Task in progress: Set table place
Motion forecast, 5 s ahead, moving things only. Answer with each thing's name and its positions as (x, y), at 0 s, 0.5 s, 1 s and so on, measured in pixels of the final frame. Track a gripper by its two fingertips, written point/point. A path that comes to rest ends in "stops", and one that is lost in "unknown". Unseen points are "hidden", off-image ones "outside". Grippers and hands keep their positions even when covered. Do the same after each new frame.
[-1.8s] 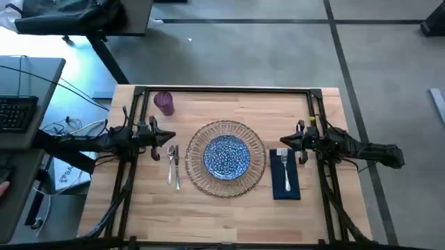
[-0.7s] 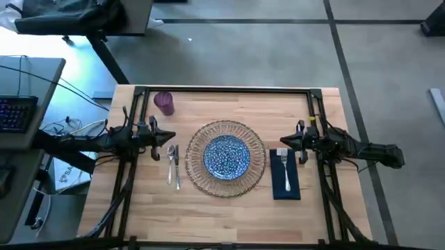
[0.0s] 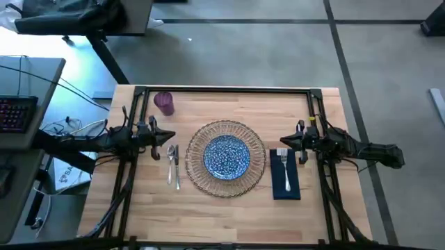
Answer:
silver fork: (285, 169) (285, 169) (285, 169) (285, 169) (285, 169) (285, 169) (285, 169) (285, 169) (287, 171) (241, 157) (208, 158)
left gripper: (175, 133)/(175, 134) (175, 133)/(175, 134) (175, 130)/(175, 132) (174, 127)/(174, 129) (173, 124)/(173, 127) (173, 124)/(173, 126) stops
right gripper: (280, 139)/(280, 140) (280, 138)/(280, 140) (284, 131)/(284, 133) (287, 128)/(287, 130) (280, 146)/(284, 149) (276, 160)/(282, 163) (279, 163)/(285, 164) (281, 165)/(288, 165) (284, 165)/(287, 165) (238, 153)/(241, 154) (206, 155)/(209, 155)

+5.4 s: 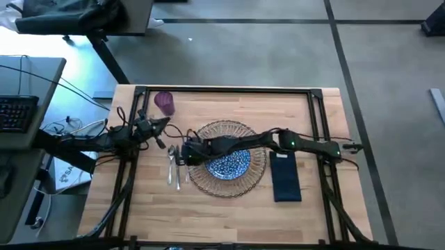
dark blue cloth napkin: (285, 176) (285, 176) (285, 176) (285, 176) (285, 176) (285, 176) (285, 177) (286, 178) (286, 178) (275, 132) (274, 131)
right gripper: (185, 160)/(188, 160) (188, 160)/(192, 161) (190, 160)/(197, 163) (205, 164)/(213, 166) (256, 169)/(262, 170) (266, 164)/(273, 165) (270, 162)/(277, 162) (275, 161)/(280, 161) (280, 160)/(283, 160) (273, 124)/(275, 125) (271, 132)/(273, 133)

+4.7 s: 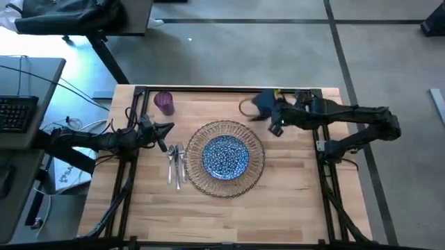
dark blue cloth napkin: (268, 107) (277, 147) (274, 162) (274, 162) (275, 162) (275, 162) (269, 156) (263, 150) (258, 145) (260, 146) (266, 167)
left gripper: (175, 123)/(175, 125) (175, 123)/(175, 125) (175, 123)/(175, 125) (175, 123)/(175, 125) (175, 123)/(175, 125) (175, 123)/(175, 125) (174, 122)/(174, 124) (174, 122)/(174, 124) (174, 122)/(174, 124) (175, 122)/(175, 124) (184, 124)/(184, 126)
right gripper: (266, 107)/(268, 109) (274, 148)/(277, 149) (269, 159)/(273, 158) (266, 153)/(272, 150) (264, 156)/(272, 151) (266, 160)/(269, 158) (263, 154)/(266, 153) (261, 147)/(264, 148) (257, 142)/(259, 144) (261, 142)/(263, 144) (259, 161)/(262, 160)

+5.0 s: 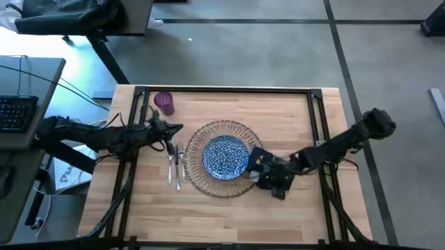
dark blue cloth napkin: (266, 167) (265, 170) (265, 172) (265, 172) (265, 174) (264, 175) (263, 176) (263, 177) (265, 182) (268, 187) (268, 187)
left gripper: (184, 124)/(184, 126) (201, 153)/(200, 155) (214, 173)/(213, 175) (216, 175)/(216, 177) (216, 176)/(216, 178) (216, 175)/(216, 177) (217, 174)/(216, 177) (217, 174)/(216, 176) (220, 176)/(219, 178) (222, 178)/(222, 180) (225, 176)/(225, 178)
right gripper: (259, 161)/(262, 160) (266, 165)/(271, 162) (260, 166)/(267, 162) (250, 165)/(257, 161) (251, 168)/(256, 165) (251, 168)/(256, 166) (249, 171)/(254, 169) (249, 174)/(253, 172) (262, 180)/(267, 180) (275, 187)/(280, 189) (270, 190)/(276, 192)

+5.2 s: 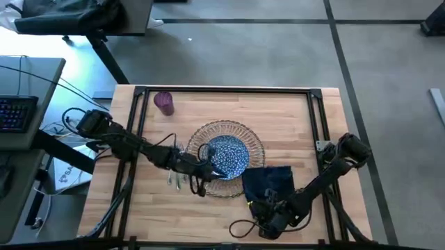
dark blue cloth napkin: (268, 187) (268, 187) (268, 187) (268, 187) (265, 188) (265, 188) (265, 189) (265, 196) (266, 210) stops
left gripper: (227, 175)/(227, 177) (240, 190)/(238, 192) (240, 193)/(239, 195) (241, 194)/(239, 196) (241, 192)/(238, 197) (241, 191)/(238, 197) (240, 190)/(237, 197) stops
right gripper: (268, 191)/(275, 192) (270, 186)/(278, 187) (268, 188)/(276, 189) (270, 184)/(276, 185) (279, 181)/(282, 182) (277, 181)/(281, 183) (272, 178)/(275, 178) (267, 179)/(270, 180) (264, 188)/(266, 190) (261, 189)/(263, 190) (259, 188)/(262, 190)

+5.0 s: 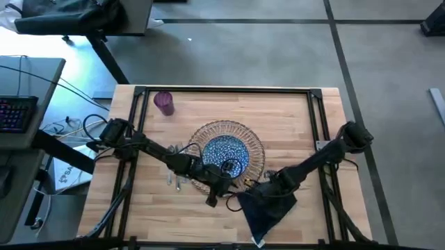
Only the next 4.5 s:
dark blue cloth napkin: (266, 210) (255, 181) (254, 175) (255, 178) (255, 178) (255, 178) (253, 178) (243, 178) (238, 185) (246, 188)
left gripper: (238, 188)/(236, 195) (238, 171)/(236, 178) (242, 161)/(241, 169) (244, 161)/(243, 170) (248, 164)/(246, 172) (249, 164)/(247, 171) (247, 161)/(246, 163) (234, 162)/(233, 164) (221, 157)/(220, 160) (217, 159)/(216, 162)
right gripper: (259, 188)/(262, 190) (257, 172)/(258, 175) (256, 170)/(254, 172) (256, 173)/(254, 175) (256, 173)/(254, 175) (256, 173)/(254, 175) (256, 174)/(254, 176) (252, 174)/(251, 176) (252, 170)/(250, 172) (256, 177)/(256, 180)

